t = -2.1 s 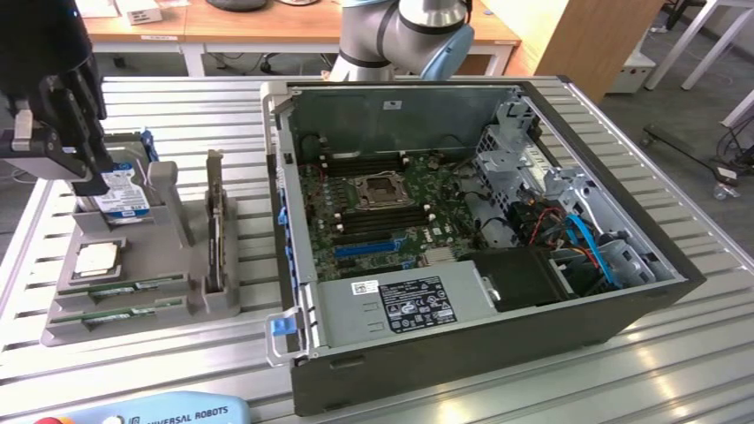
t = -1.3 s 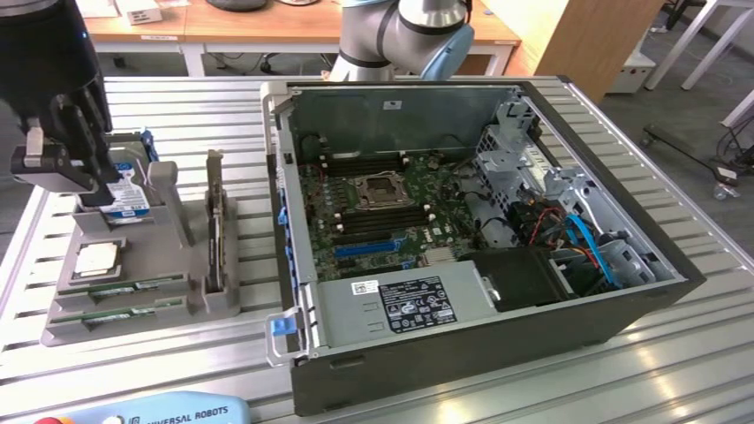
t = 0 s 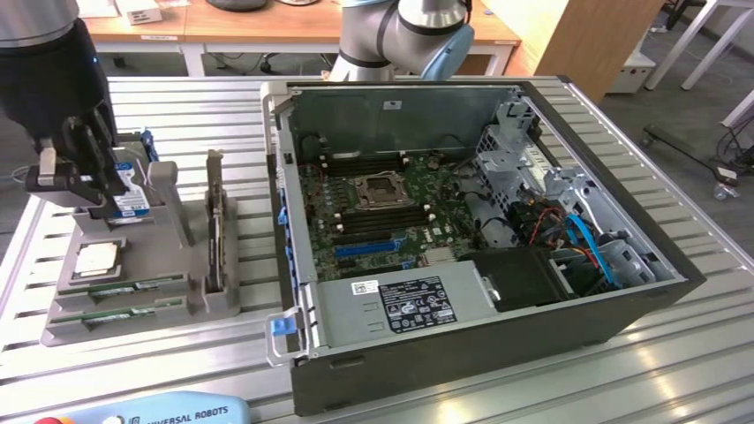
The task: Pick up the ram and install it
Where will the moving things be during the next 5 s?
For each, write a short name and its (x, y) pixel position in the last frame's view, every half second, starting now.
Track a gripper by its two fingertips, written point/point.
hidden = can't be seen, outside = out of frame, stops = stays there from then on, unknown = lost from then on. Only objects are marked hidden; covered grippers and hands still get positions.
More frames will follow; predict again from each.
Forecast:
gripper: (114, 194)/(108, 214) (116, 198)/(110, 218) (118, 203)/(113, 223) (121, 208)/(116, 228) (123, 213)/(118, 233) (126, 218)/(121, 237) (128, 222)/(123, 241) (127, 223)/(122, 242) (123, 228)/(118, 247) stops

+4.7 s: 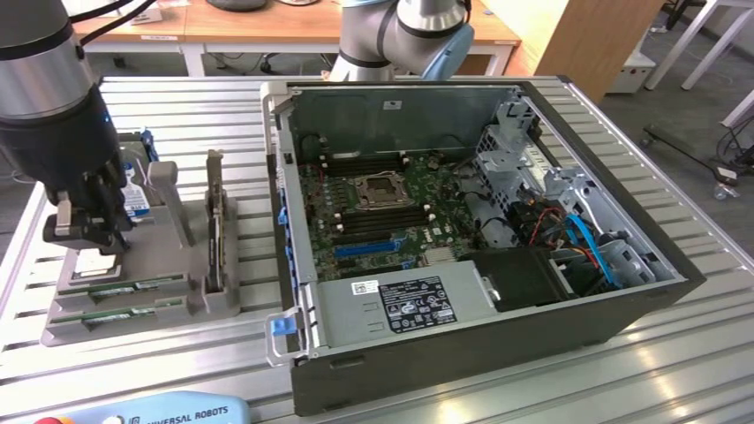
gripper: (121, 230)/(116, 250) (122, 232)/(117, 252) (124, 237)/(120, 257) (127, 242)/(123, 261) (128, 243)/(124, 263) (127, 246)/(123, 266) (127, 246)/(123, 266) (127, 246)/(123, 266) (127, 248)/(122, 268) (127, 258)/(122, 278) (129, 263)/(125, 284)

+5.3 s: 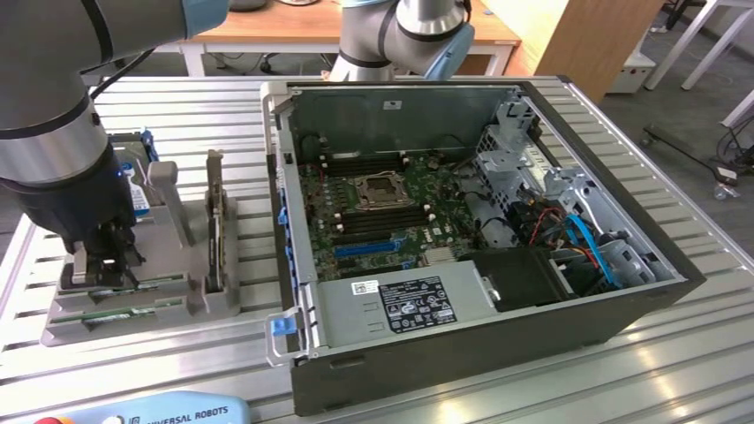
gripper: (131, 265)/(126, 286) (130, 268)/(126, 288) (130, 272)/(126, 293) (133, 278)/(128, 299) (135, 283)/(131, 303) (136, 286)/(132, 307) stops

